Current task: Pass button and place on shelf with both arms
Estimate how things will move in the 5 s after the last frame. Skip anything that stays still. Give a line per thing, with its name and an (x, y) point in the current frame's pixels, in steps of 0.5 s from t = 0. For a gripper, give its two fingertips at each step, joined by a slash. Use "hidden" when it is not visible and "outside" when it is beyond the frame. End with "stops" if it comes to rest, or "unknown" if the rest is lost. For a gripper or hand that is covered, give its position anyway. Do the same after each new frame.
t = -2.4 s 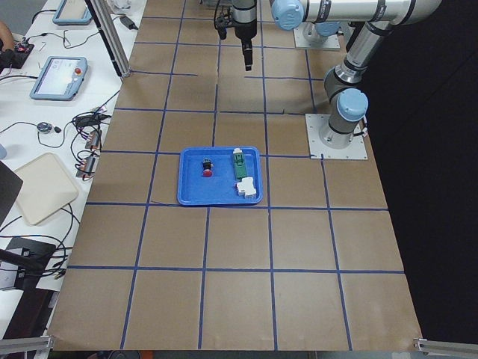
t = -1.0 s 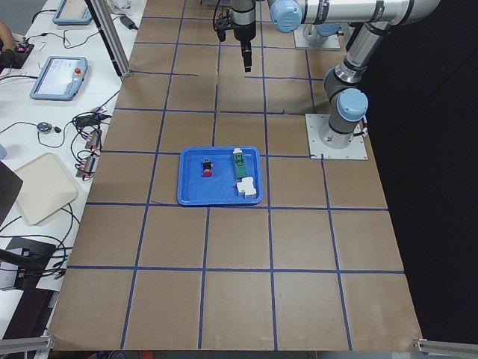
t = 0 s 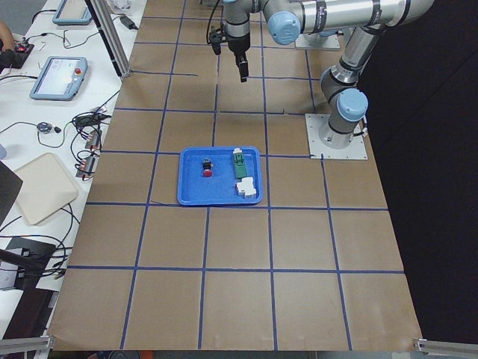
robot's left gripper: (242, 87)/(236, 71) (236, 117)/(221, 102) (234, 141)/(212, 132) (227, 157)/(203, 154) (221, 166)/(199, 166) (221, 170)/(199, 172) (218, 176)/(196, 177) (217, 174)/(196, 175) (216, 172)/(196, 173) (215, 172)/(196, 173) (212, 171)/(202, 171)

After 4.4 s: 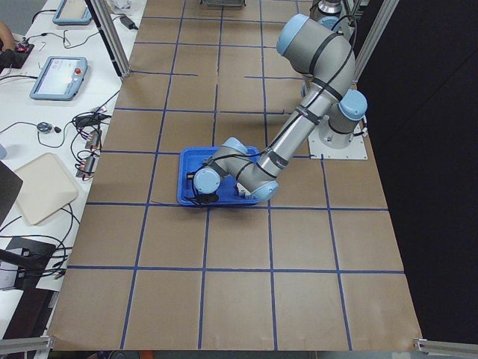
robot's left gripper: (215, 172)/(196, 173) (213, 171)/(201, 172) (210, 167)/(201, 167) (203, 132)/(193, 130) (205, 80)/(195, 79) (215, 38)/(207, 38) (220, 22)/(212, 22) (225, 13)/(216, 14) (229, 8)/(220, 9) stops
robot's right gripper: outside outside outside outside outside outside outside outside outside outside outside/(218, 0)

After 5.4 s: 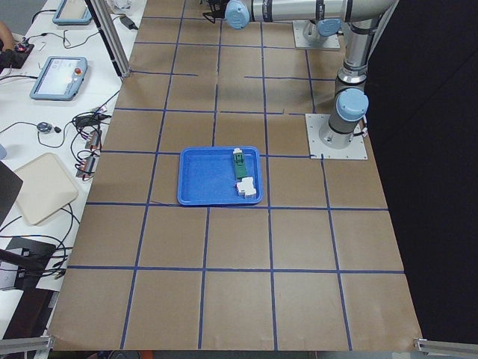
robot's left gripper: (230, 5)/(221, 6) (230, 6)/(221, 6) (233, 9)/(214, 10) (230, 17)/(210, 16) (218, 61)/(200, 51) (222, 67)/(213, 52) (234, 66)/(230, 50) (243, 69)/(243, 54) stops
robot's right gripper: (231, 1)/(222, 2) (230, 1)/(222, 1) (230, 0)/(221, 0) outside outside outside outside outside outside outside outside

